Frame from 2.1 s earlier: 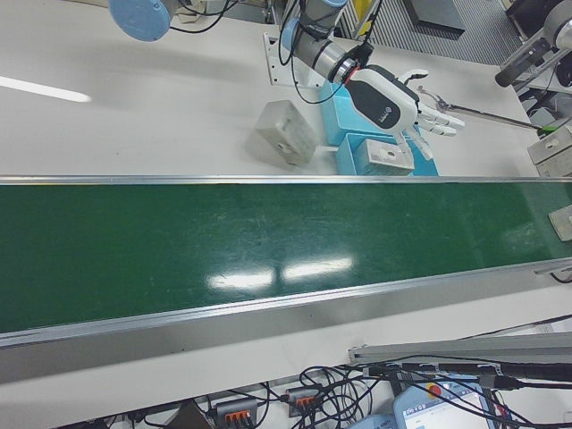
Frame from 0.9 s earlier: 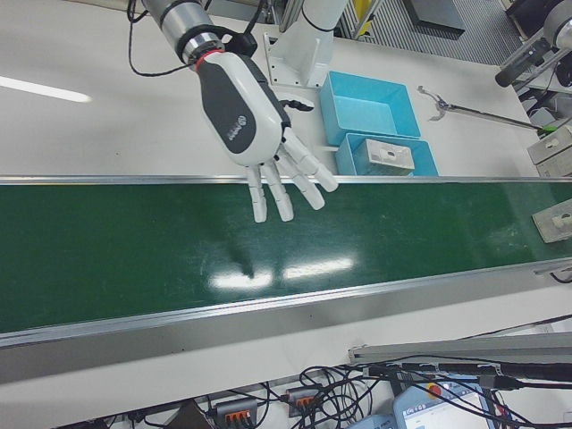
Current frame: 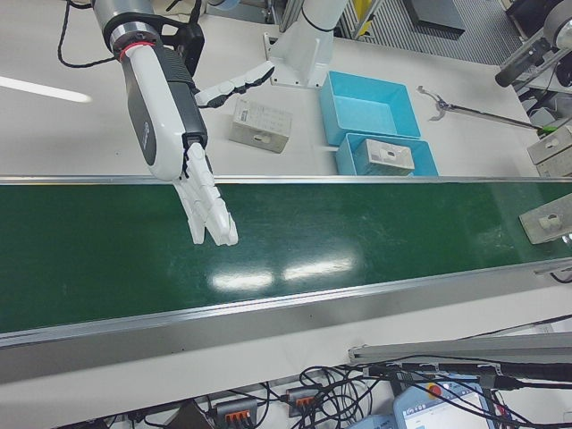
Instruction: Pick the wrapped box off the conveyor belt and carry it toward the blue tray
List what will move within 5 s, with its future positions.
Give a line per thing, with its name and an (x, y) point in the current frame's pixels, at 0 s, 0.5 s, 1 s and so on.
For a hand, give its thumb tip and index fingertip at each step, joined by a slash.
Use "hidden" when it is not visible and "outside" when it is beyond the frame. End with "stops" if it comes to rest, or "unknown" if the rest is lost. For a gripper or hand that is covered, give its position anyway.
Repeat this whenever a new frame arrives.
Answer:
wrapped white box: (552, 218) (547, 218) (543, 217) (538, 217) (533, 218) (528, 218) (521, 218) (512, 219) (504, 219) (495, 220) (485, 220)
five-fingered robot hand: (273, 65)/(234, 241) (277, 85)/(241, 244) (281, 104)/(247, 246) (280, 117)/(248, 247) (277, 127)/(247, 247) (274, 137)/(244, 248) (271, 142)/(239, 251) (271, 138)/(240, 246) (278, 131)/(252, 238) (292, 124)/(274, 229) (312, 132)/(305, 231)

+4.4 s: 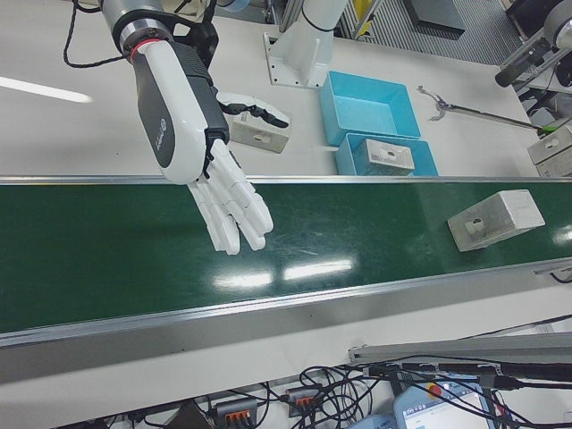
wrapped white box: (496, 220) (486, 220) (477, 221) (467, 221) (456, 222) (446, 223) (435, 223) (424, 224) (412, 224) (401, 224) (389, 224)
five-fingered robot hand: (289, 123)/(270, 229) (309, 131)/(300, 231) (329, 139)/(330, 233) (337, 145)/(341, 236) (341, 151)/(347, 240) (345, 156)/(353, 243) (349, 164)/(356, 257) (353, 170)/(360, 267) (360, 172)/(368, 269) (363, 175)/(373, 271) (363, 179)/(370, 273)

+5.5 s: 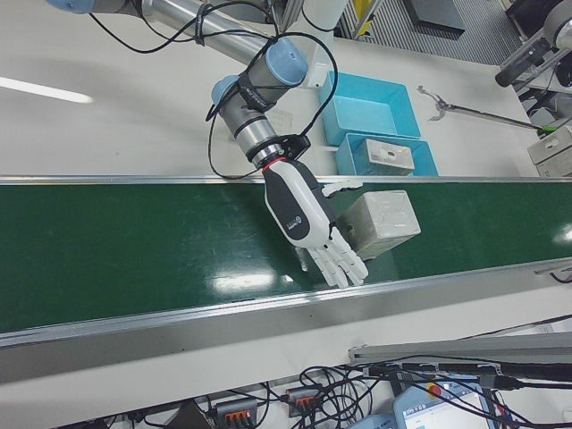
wrapped white box: (377, 224) (370, 219) (363, 213) (376, 182) (402, 131) (422, 83) (416, 71) (411, 59) (395, 66) (372, 88) (351, 106)
five-fingered robot hand: (362, 184)/(366, 274) (363, 179)/(366, 260) (363, 174)/(365, 245) (380, 147)/(379, 211) (409, 99)/(408, 157) (432, 49)/(439, 102) (425, 38)/(434, 88) (419, 26)/(429, 73) (415, 25)/(431, 73) (413, 30)/(441, 83) (411, 35)/(449, 92)

